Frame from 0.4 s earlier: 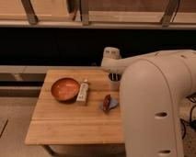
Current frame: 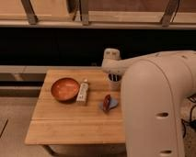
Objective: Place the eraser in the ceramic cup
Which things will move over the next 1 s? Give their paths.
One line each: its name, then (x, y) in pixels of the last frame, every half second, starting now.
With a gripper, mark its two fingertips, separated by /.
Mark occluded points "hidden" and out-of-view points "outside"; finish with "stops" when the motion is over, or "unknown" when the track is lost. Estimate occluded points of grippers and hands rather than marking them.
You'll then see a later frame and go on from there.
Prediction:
robot's right gripper: (114, 63)/(115, 63) (109, 64)/(120, 61) (106, 65)/(123, 61)

